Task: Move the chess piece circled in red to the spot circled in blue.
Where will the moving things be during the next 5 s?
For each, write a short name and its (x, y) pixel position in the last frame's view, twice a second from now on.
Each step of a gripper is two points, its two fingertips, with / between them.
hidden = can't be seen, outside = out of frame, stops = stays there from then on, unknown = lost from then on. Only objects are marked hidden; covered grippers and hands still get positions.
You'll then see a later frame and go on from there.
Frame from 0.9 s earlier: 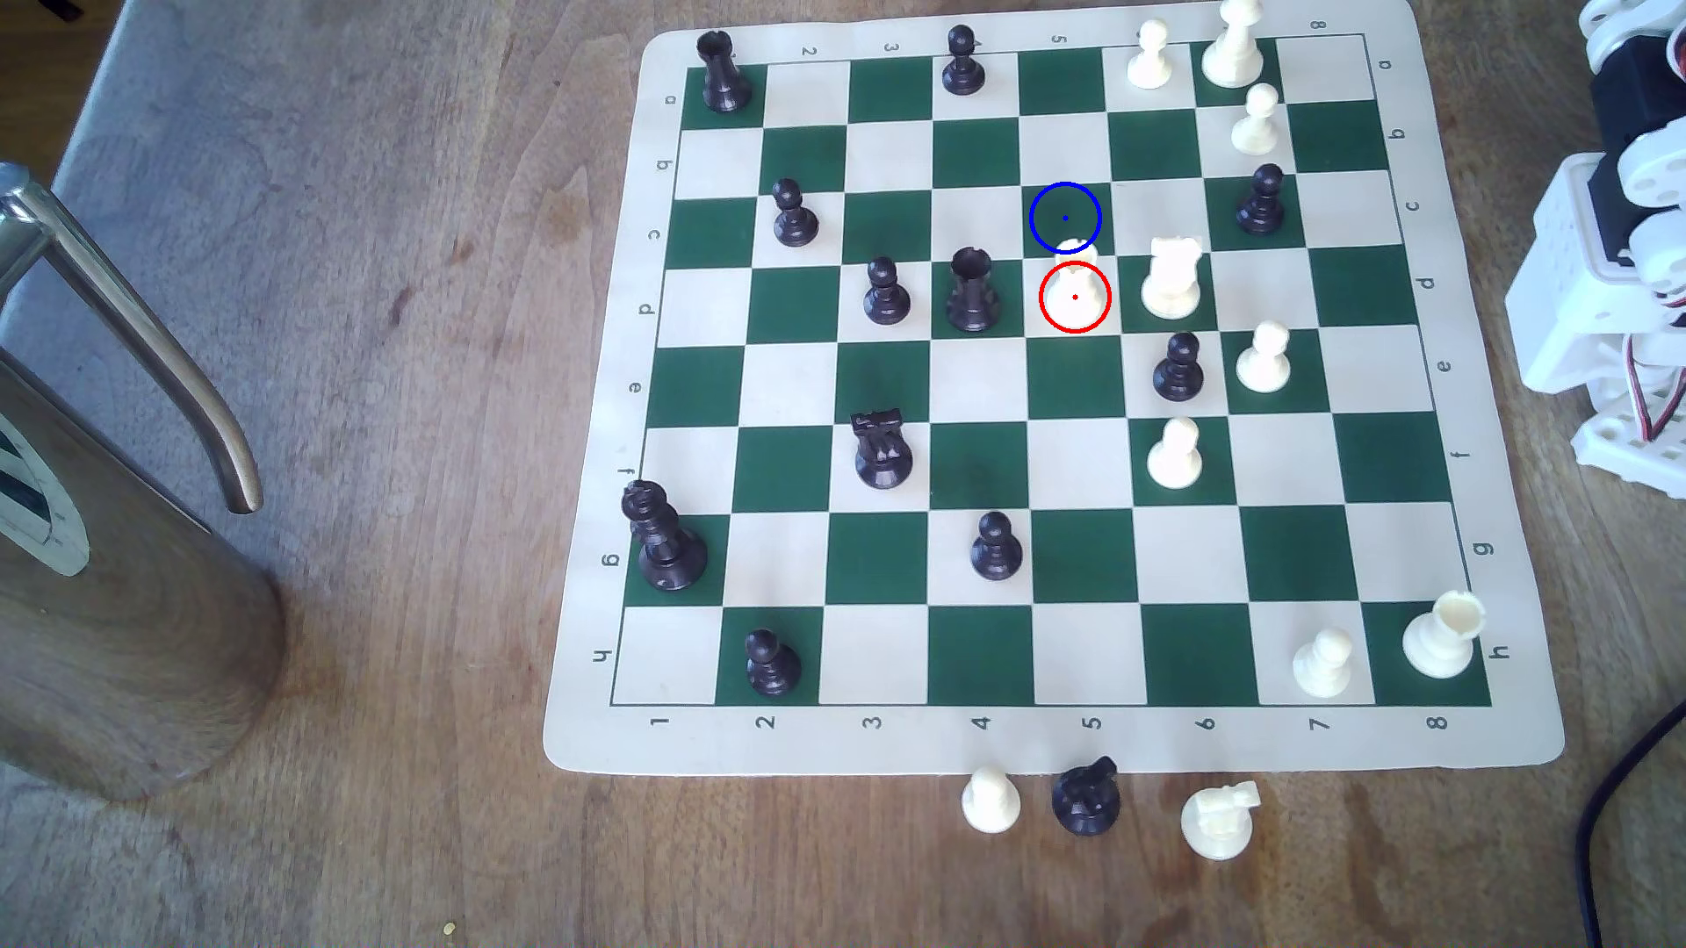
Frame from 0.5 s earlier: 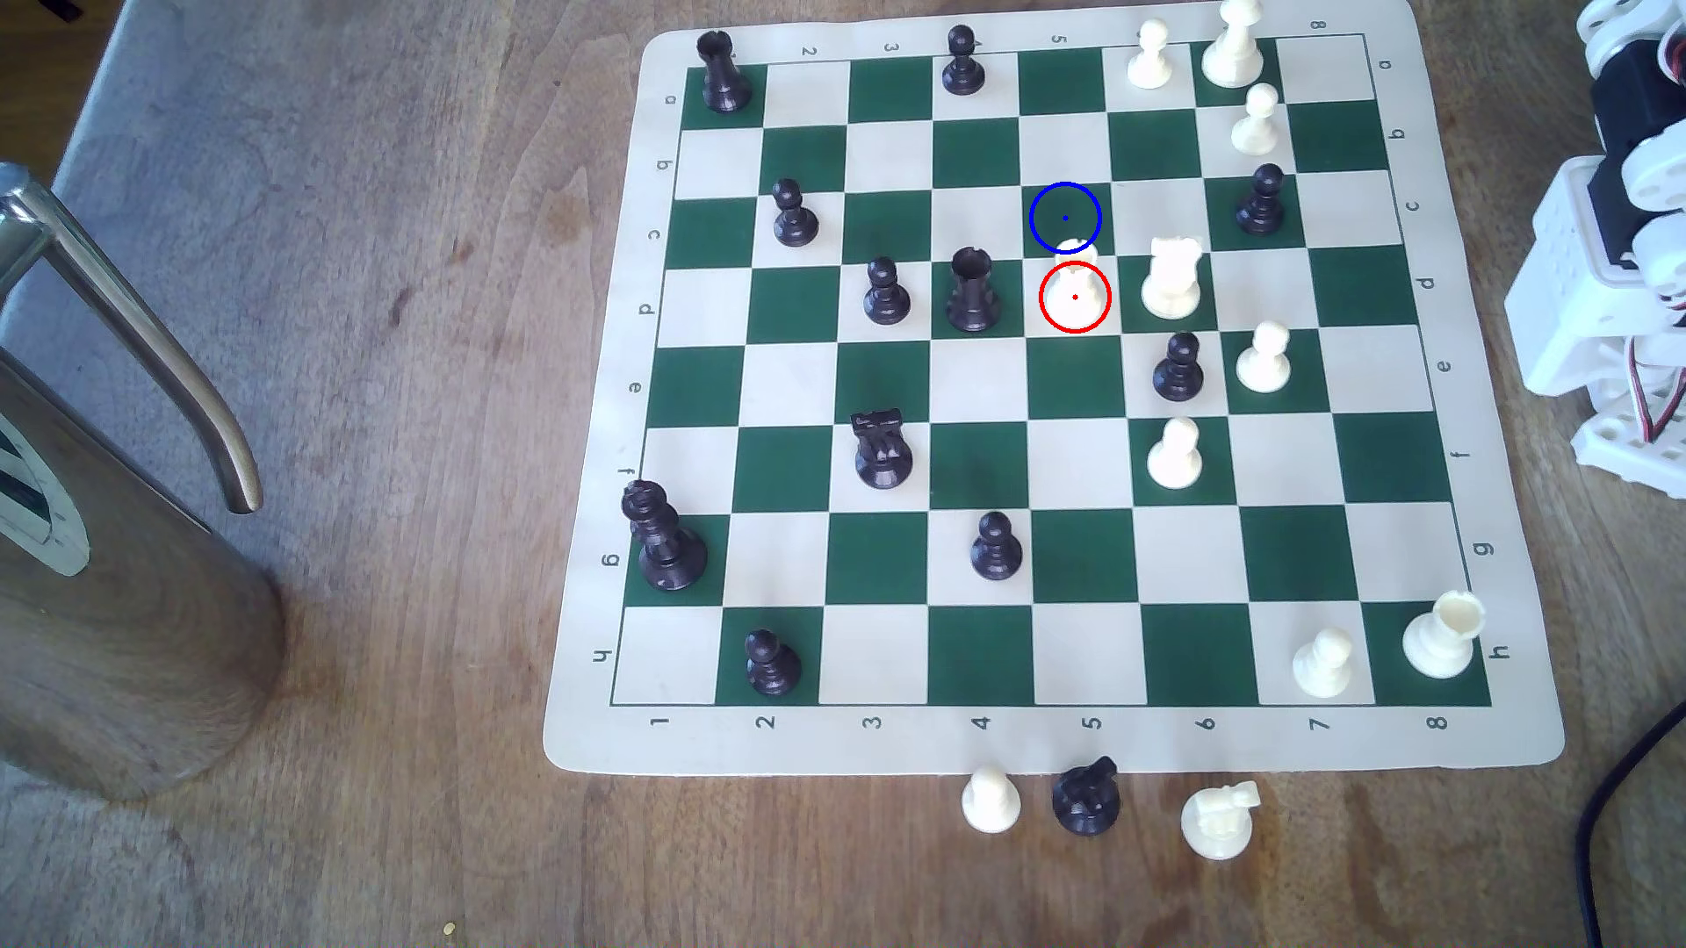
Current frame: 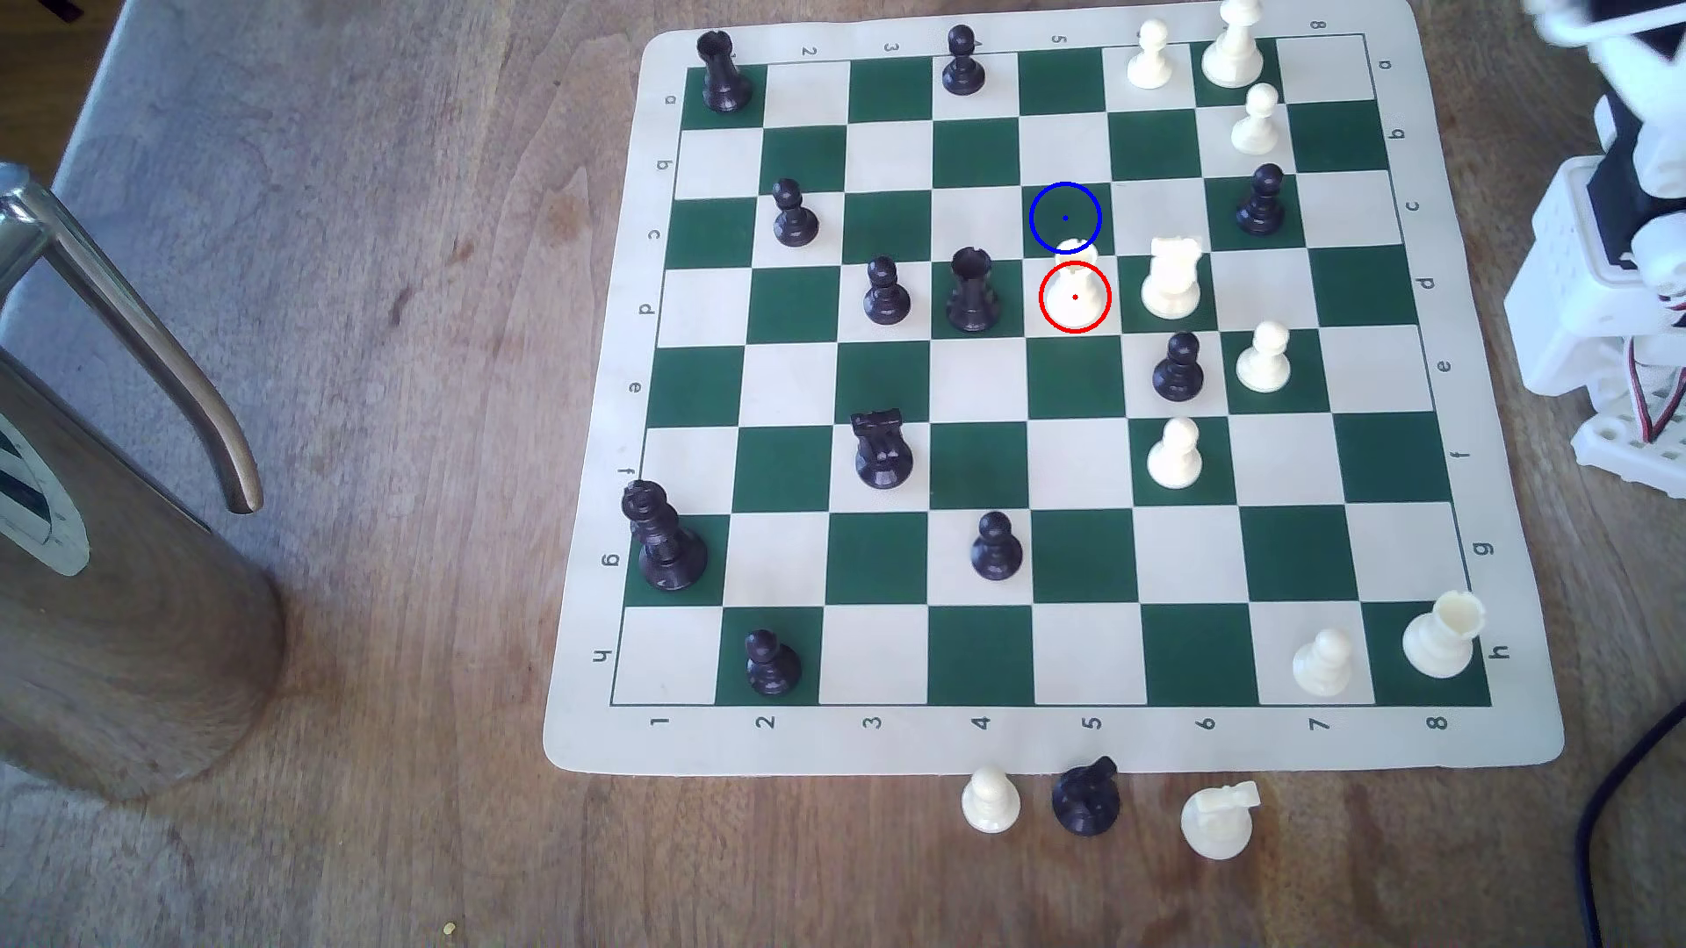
white chess piece: (1075, 284) (1075, 284) (1075, 284) (1075, 284) (1075, 284) (1075, 284) (1075, 284) (1075, 284) (1075, 284) (1075, 287) (1066, 217)
gripper: outside outside (1125, 144)/(1124, 154) (1095, 174)/(1085, 212) (1079, 210)/(1065, 247) (1062, 242)/(1049, 279) (1067, 254)/(1054, 291) (1066, 257)/(1055, 290) (1073, 266)/(1063, 296) (1081, 271)/(1077, 284) (1075, 191)/(1070, 204)

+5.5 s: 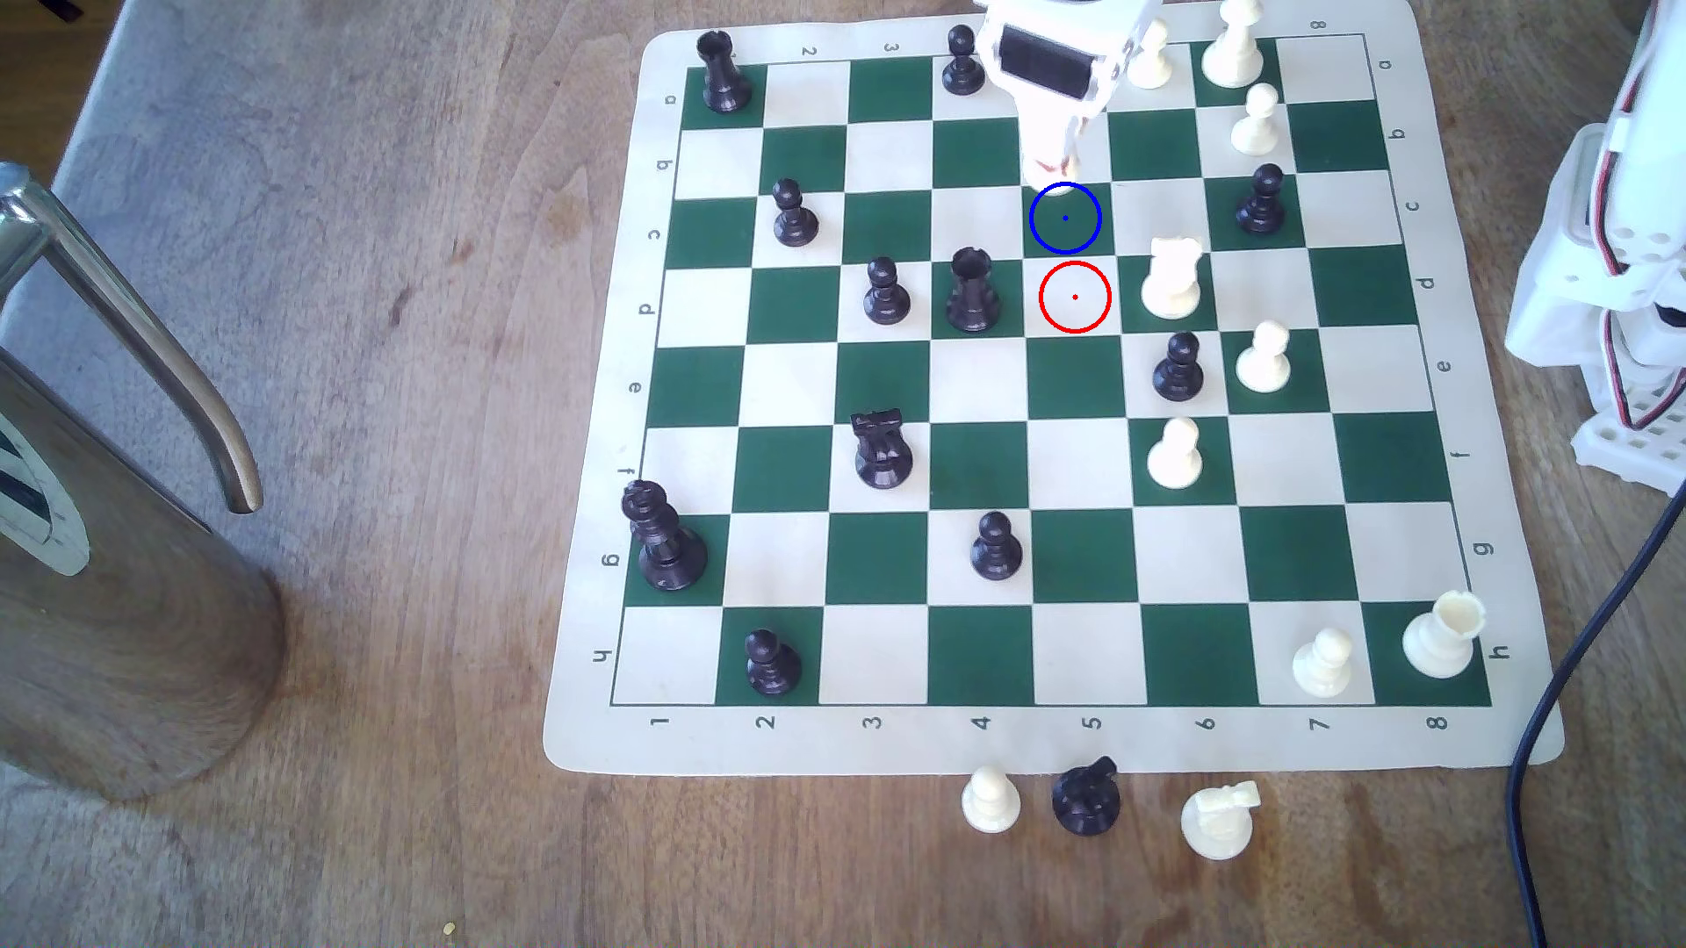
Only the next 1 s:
white chess piece: (1056, 148) (1061, 169) (1066, 191)
gripper: (1063, 145)/(1058, 157) (1069, 174)/(1064, 186) (1076, 183)/(1070, 195)

